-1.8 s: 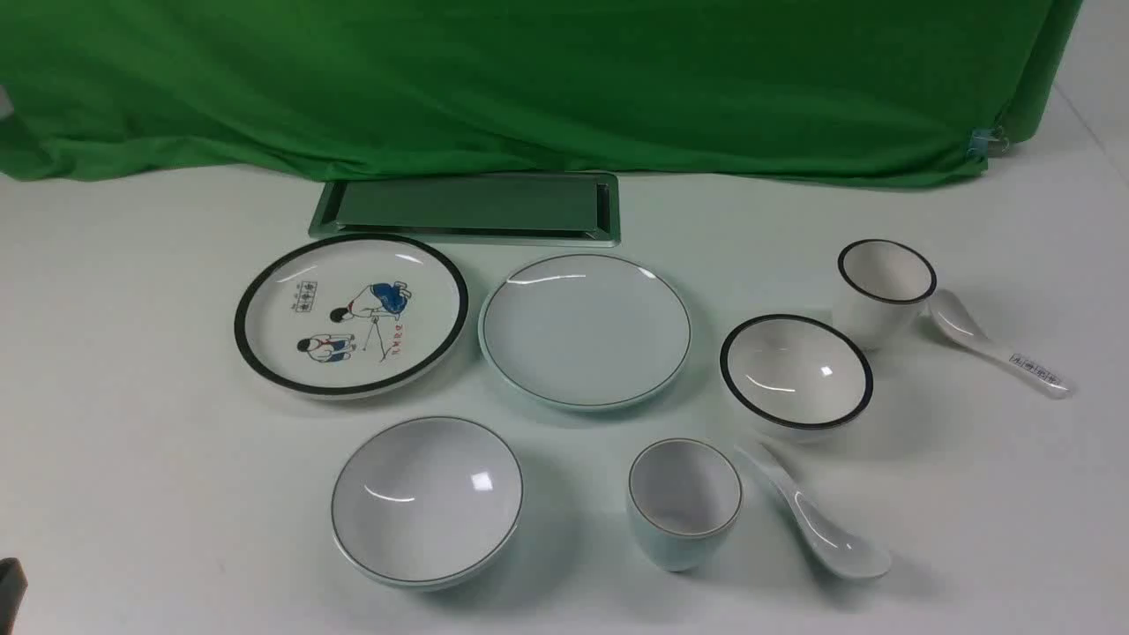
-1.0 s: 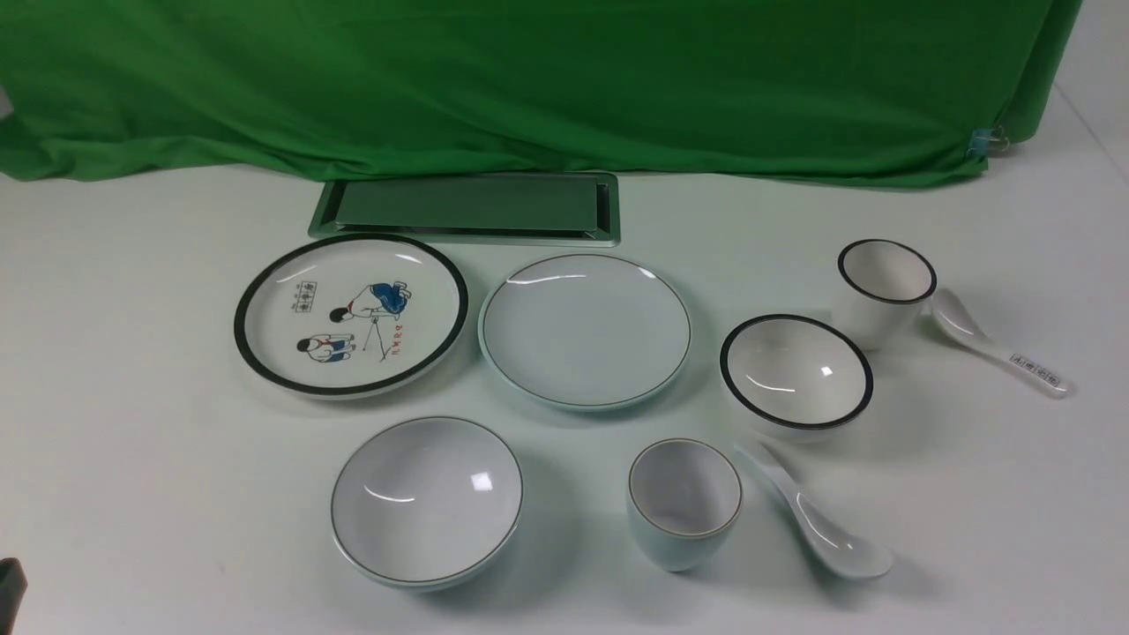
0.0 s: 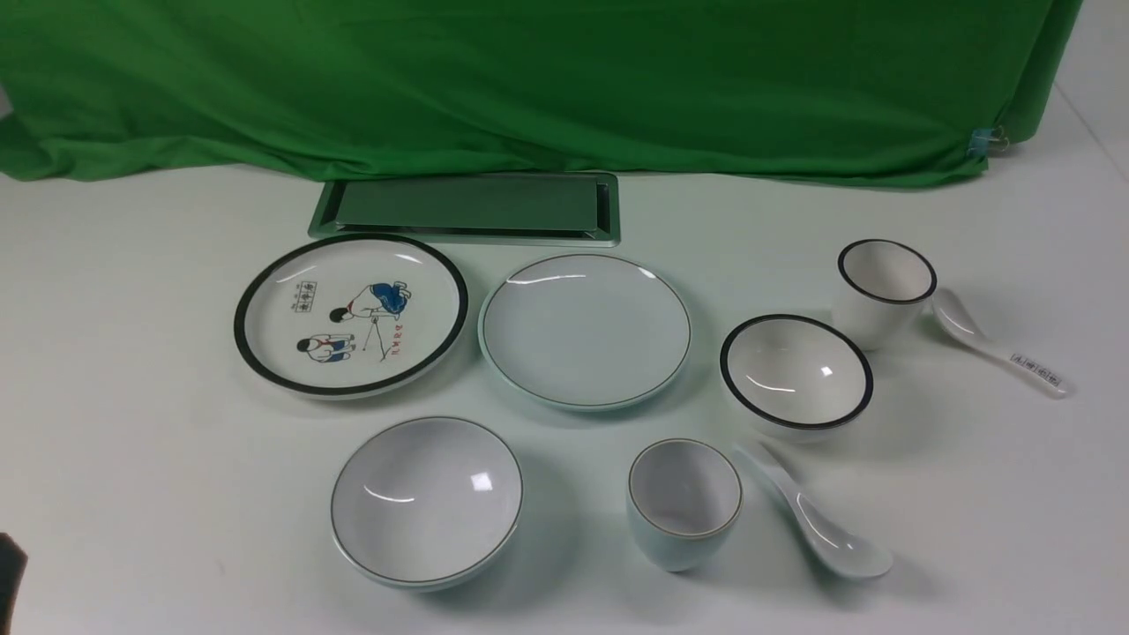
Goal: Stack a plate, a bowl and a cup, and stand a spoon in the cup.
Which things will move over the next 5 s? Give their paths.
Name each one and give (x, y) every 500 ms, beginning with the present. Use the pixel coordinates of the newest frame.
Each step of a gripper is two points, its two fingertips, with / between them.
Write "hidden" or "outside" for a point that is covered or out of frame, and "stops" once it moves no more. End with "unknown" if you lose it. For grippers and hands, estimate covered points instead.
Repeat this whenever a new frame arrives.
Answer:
pale blue bowl: (427, 503) (427, 503) (427, 503) (427, 503) (441, 488) (470, 454) (515, 400) (560, 345) (587, 312) stops
pale blue cup: (684, 504) (684, 504) (684, 504) (684, 504) (684, 504) (684, 504) (684, 504) (684, 504) (684, 504) (672, 501) (627, 365)
robot's left gripper: outside outside outside (225, 447)/(277, 465) (341, 492)/(399, 505) (428, 348)/(433, 349) (545, 284)/(549, 284) (504, 268)/(543, 279) (379, 82)/(468, 112) (313, 285)/(407, 314) (288, 284)/(384, 316)
robot's right gripper: outside outside outside (1040, 440)/(1042, 438) (893, 410)/(895, 408) (890, 404)/(893, 401) (889, 405)/(893, 400) (818, 414)/(843, 382) (672, 427)/(706, 367) (667, 484)/(686, 432) (637, 349)/(641, 340)

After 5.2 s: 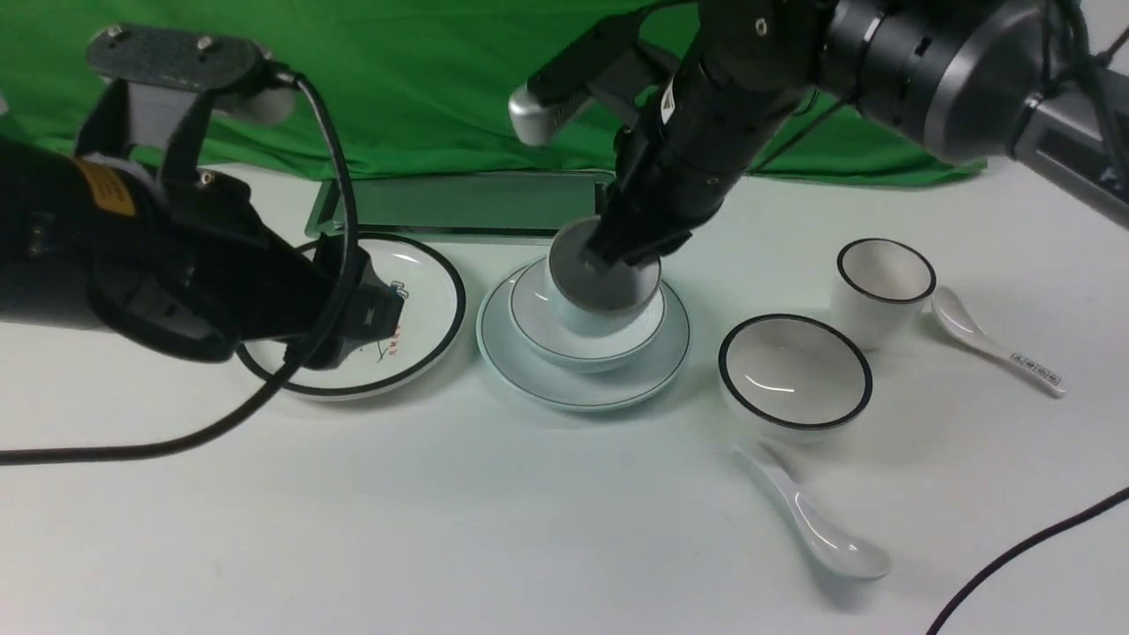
plain pale blue spoon: (819, 520) (819, 520) (819, 520) (819, 520) (819, 520) (819, 520) (810, 527) (796, 538) (646, 236) (580, 159) (577, 224)
robot's right gripper: (624, 250)/(631, 243) (629, 270)/(636, 266) (616, 269)/(657, 249) (715, 245)/(772, 204) (757, 479)/(806, 434) (749, 524)/(796, 481) (746, 535)/(793, 494) (748, 514)/(764, 500) (601, 146)/(622, 134) (540, 136)/(559, 124) (551, 205)/(569, 192)

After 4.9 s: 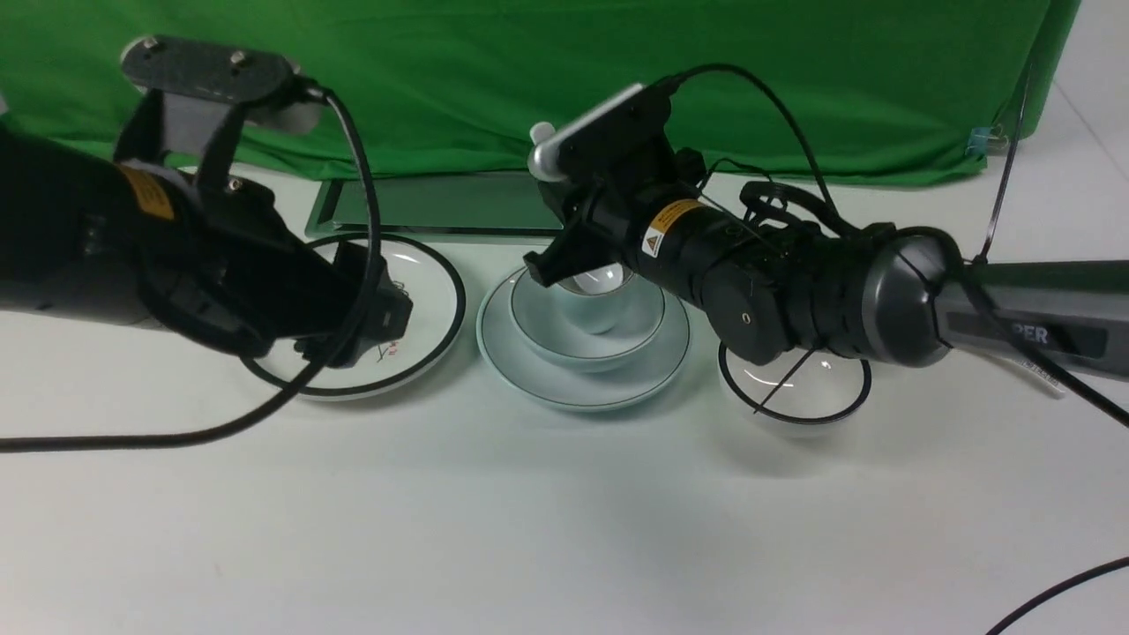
plain pale blue spoon: (579, 219) (569, 244) (564, 254) stops
robot's left gripper: (303, 285)/(396, 317) (289, 286)/(379, 319) (46, 402)/(47, 403) outside outside outside outside outside outside outside outside
robot's right gripper: (549, 189)/(566, 177) (563, 135)/(602, 108) outside outside outside outside outside outside outside stops

